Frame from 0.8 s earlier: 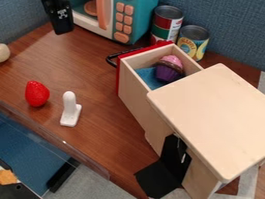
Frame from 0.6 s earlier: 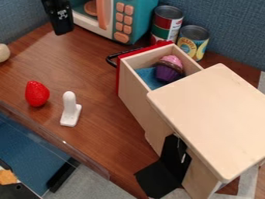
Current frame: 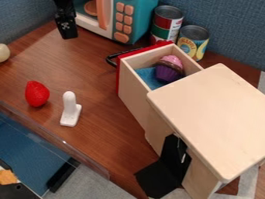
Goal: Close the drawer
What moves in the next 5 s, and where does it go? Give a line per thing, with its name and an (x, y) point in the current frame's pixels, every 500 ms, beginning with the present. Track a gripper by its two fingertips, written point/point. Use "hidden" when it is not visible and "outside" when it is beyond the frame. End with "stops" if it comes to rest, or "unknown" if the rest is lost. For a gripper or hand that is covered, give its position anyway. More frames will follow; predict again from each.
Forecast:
wooden drawer with red front: (158, 79) (158, 79) (158, 79) (158, 79) (158, 79) (165, 88) (178, 104) (188, 116) (190, 118) stops
black robot gripper: (70, 38)/(74, 20) (72, 34)/(84, 20) (81, 46)/(97, 33) (90, 58)/(109, 46) (99, 70)/(122, 59) (101, 83)/(124, 72) (108, 97)/(133, 88) (114, 109)/(140, 101) (108, 91)/(133, 81) (86, 69)/(102, 53) (60, 50)/(66, 31)

